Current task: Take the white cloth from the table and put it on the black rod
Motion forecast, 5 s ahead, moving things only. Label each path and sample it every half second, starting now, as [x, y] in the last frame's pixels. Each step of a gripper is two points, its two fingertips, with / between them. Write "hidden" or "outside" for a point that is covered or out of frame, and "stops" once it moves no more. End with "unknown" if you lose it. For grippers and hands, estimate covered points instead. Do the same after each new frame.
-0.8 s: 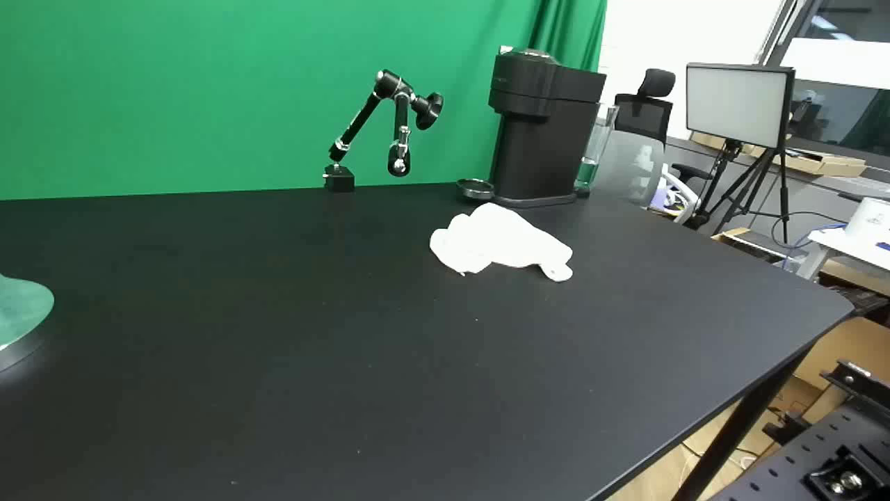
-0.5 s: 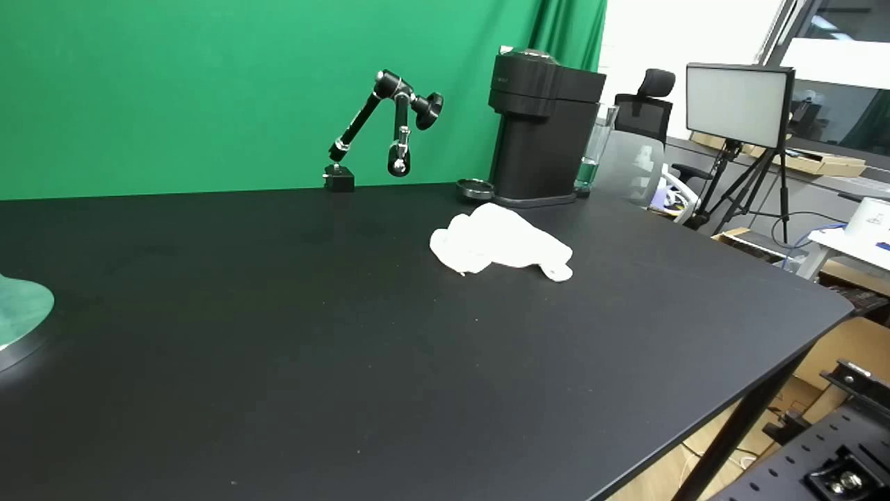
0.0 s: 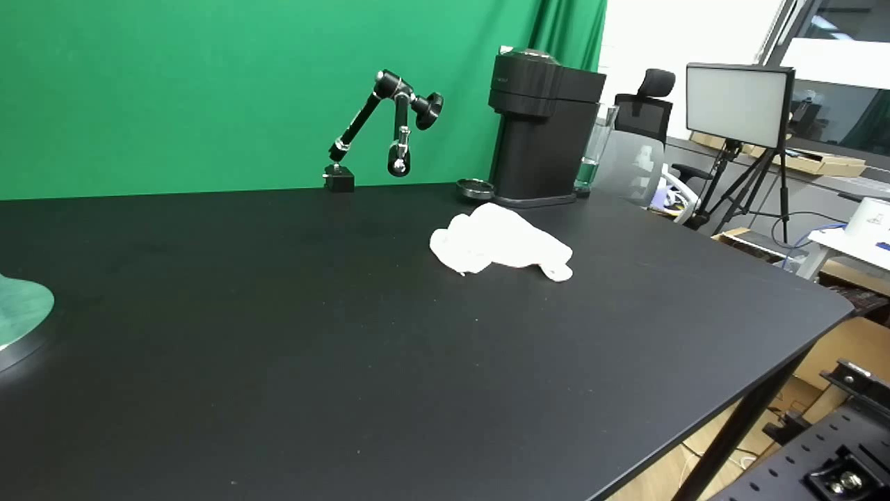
gripper: outside outside [570, 50]/[509, 40] [581, 62]/[523, 52] [604, 121]/[576, 119] [613, 151]/[607, 155] [631, 162]/[621, 179] [617, 192]/[599, 212] [594, 212]/[569, 230] [587, 226]/[558, 243] [572, 237]/[536, 248]

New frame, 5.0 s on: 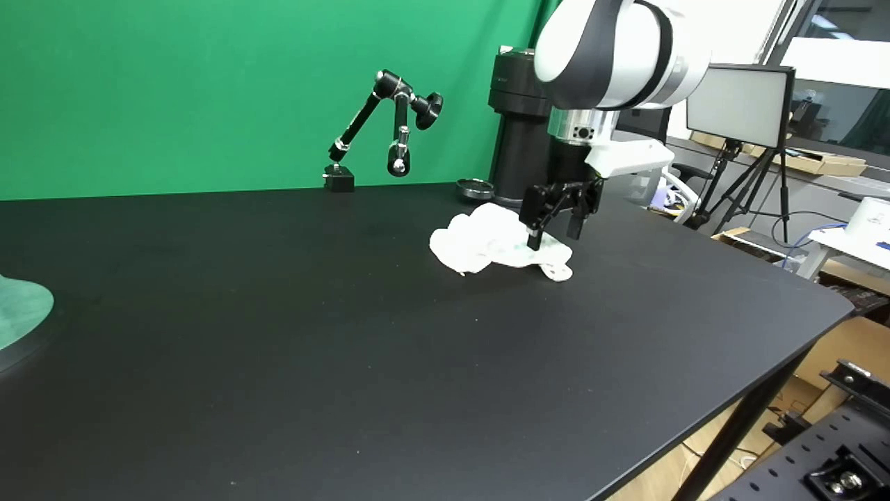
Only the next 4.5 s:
white cloth: [501, 242] [497, 242] [492, 237] [483, 223] [445, 183] [407, 144] [392, 151] [394, 177] [400, 188] [402, 188]
gripper: [572, 237]/[536, 248] [557, 250]/[538, 255] [544, 246]/[543, 246] [528, 182]/[527, 182] [484, 81]/[483, 81] [399, 22]/[397, 22] [352, 49]/[351, 49] [372, 96]/[347, 98] [381, 92]/[330, 98] [378, 102]/[327, 115]

